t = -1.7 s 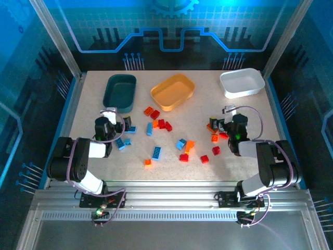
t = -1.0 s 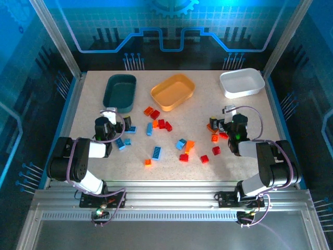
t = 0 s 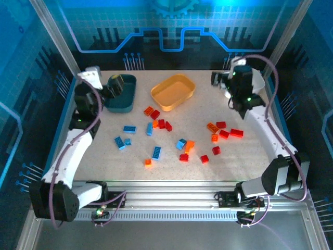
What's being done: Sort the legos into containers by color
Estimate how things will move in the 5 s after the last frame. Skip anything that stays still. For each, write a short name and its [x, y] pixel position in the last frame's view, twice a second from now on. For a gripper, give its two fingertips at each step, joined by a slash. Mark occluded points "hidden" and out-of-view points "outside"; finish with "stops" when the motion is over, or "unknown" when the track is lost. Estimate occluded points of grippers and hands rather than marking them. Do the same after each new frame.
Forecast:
dark green container: [120, 93] [120, 93] [120, 93] [121, 93] [124, 90] [133, 88] [138, 89] stops
orange container: [173, 92] [173, 92] [173, 92] [173, 92] [173, 92] [172, 90] [170, 86] [170, 84] [170, 85] stops
white container: [242, 83] [242, 83] [241, 83] [236, 82] [224, 86] [208, 95] [201, 91] stops
robot's left gripper: [97, 78]/[117, 76] [110, 78]/[125, 71] [126, 94]/[138, 91] [130, 96]/[139, 93] [136, 92]/[137, 92] [148, 89]/[149, 89] [151, 91]/[151, 91] [149, 92]/[152, 91] [144, 89]/[151, 87] [136, 99]/[143, 97] [136, 93]/[142, 90]
robot's right gripper: [217, 75]/[238, 76] [226, 92]/[238, 98] [231, 87]/[240, 95] [233, 92]/[237, 95] [233, 98]/[235, 99] [218, 107]/[220, 108] [213, 98]/[215, 99] [208, 98]/[214, 99] [198, 90]/[210, 92] [181, 92]/[193, 95] [184, 97]/[190, 98]

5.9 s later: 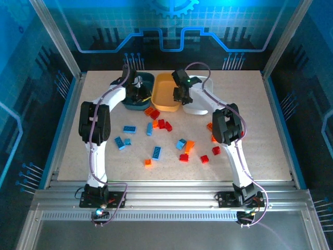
stepped orange lego brick: [189, 146] [189, 146] [189, 146] [189, 146] [189, 146] [189, 146] hidden hidden [200, 102] stops
robot's left gripper: [148, 98]/[150, 97] [149, 99]/[152, 97] [134, 83]/[147, 75] [137, 100]/[147, 89] [141, 103]/[150, 91] [141, 103]/[150, 91] [154, 107]/[162, 96] [158, 110]/[166, 98] [157, 110]/[165, 98] [148, 105]/[155, 92] [147, 106]/[155, 94]
robot's right gripper: [178, 99]/[183, 100] [178, 95]/[186, 96] [192, 98]/[204, 99] [188, 145]/[199, 143] [184, 150]/[194, 149] [187, 149]/[193, 149] [198, 113]/[204, 113] [194, 95]/[204, 95] [185, 107]/[199, 107] [171, 144]/[186, 143] [175, 143]/[182, 143]

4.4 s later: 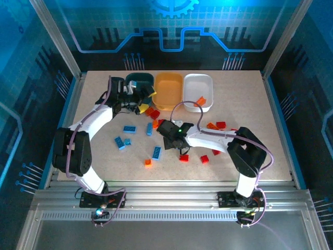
robot's left gripper: [148, 106]/[156, 93] [147, 106]/[155, 93] [146, 106]/[154, 94] [136, 104]/[143, 90] [137, 103]/[143, 90] [139, 102]/[144, 88] [146, 105]/[152, 91] [146, 106]/[152, 92] [129, 103]/[134, 88] [128, 103]/[133, 88] [119, 79]/[123, 61]
robot's right gripper: [171, 143]/[186, 141] [174, 145]/[183, 144] [178, 136]/[183, 136] [174, 98]/[179, 98] [165, 93]/[175, 92] [168, 115]/[176, 113] [167, 132]/[173, 129] [168, 127]/[171, 125] [145, 102]/[149, 101] [139, 101]/[149, 97] [143, 100]/[157, 94]

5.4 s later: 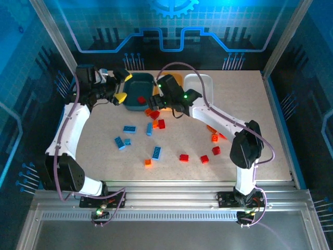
long orange lego brick: [212, 128] hidden [212, 128] [213, 128] [213, 128] [208, 131] [204, 132] hidden [200, 94] [188, 101] [188, 101]
robot's left gripper: [126, 93]/[131, 76] [131, 114]/[137, 99] [133, 144]/[145, 135] [131, 153]/[146, 145] [139, 146]/[154, 140] [141, 145]/[156, 139] [142, 145]/[157, 139] [135, 132]/[151, 127] [119, 135]/[131, 122] [116, 141]/[129, 131] [113, 146]/[123, 137]
robot's right gripper: [152, 102]/[167, 96] [174, 125]/[189, 120] [191, 145]/[207, 142] [193, 141]/[208, 138] [201, 125]/[215, 123] [200, 131]/[211, 129] [200, 133]/[207, 132] [203, 98]/[208, 98] [196, 93]/[203, 92] [191, 100]/[203, 99] [183, 117]/[194, 115]

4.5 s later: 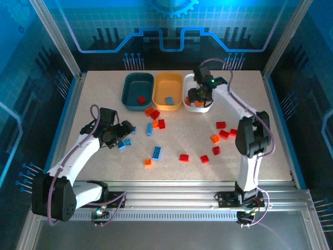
long blue lego brick: [120, 143] [120, 143] [118, 144] [129, 111] [157, 93] [168, 96] [168, 94] stops
robot's left gripper: [117, 140]/[130, 130] [113, 146]/[123, 137] [115, 145]/[119, 141] [128, 110]/[132, 107] [159, 92]/[164, 90] [165, 91]/[170, 89] [158, 89]/[172, 85] [126, 126]/[140, 117] [122, 132]/[136, 122] [121, 134]/[135, 124] [118, 144]/[130, 132]
robot's right gripper: [192, 99]/[204, 98] [184, 117]/[194, 115] [184, 115]/[194, 113] [193, 113]/[204, 113] [209, 118]/[220, 120] [211, 120]/[222, 122] [194, 127]/[207, 127] [161, 132]/[172, 128] [159, 129]/[168, 125] [165, 128]/[170, 126] [151, 107]/[156, 104]

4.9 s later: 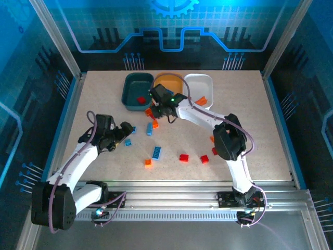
red lego brick: [142, 100] [141, 99] [139, 95] [137, 92] [135, 88] stops
small orange lego brick: [148, 163] [148, 163] hidden hidden hidden hidden hidden hidden hidden [192, 104] [192, 105]
robot's left gripper: [118, 142]/[130, 130] [119, 147]/[131, 134] [121, 147]/[133, 134] [132, 152]/[147, 144] [137, 166]/[152, 164] [140, 165]/[148, 165] [149, 153]/[154, 153] [188, 113]/[193, 114] [194, 97]/[199, 98] [192, 94]/[206, 95] [159, 108]/[176, 107]
robot's right gripper: [156, 112]/[161, 110] [144, 103]/[148, 101] [141, 101]/[152, 95] [163, 125]/[174, 120] [185, 127]/[198, 123] [194, 127]/[207, 125] [198, 125]/[211, 124] [218, 126]/[231, 130] [217, 129]/[232, 134] [216, 130]/[231, 134] [201, 141]/[216, 141]

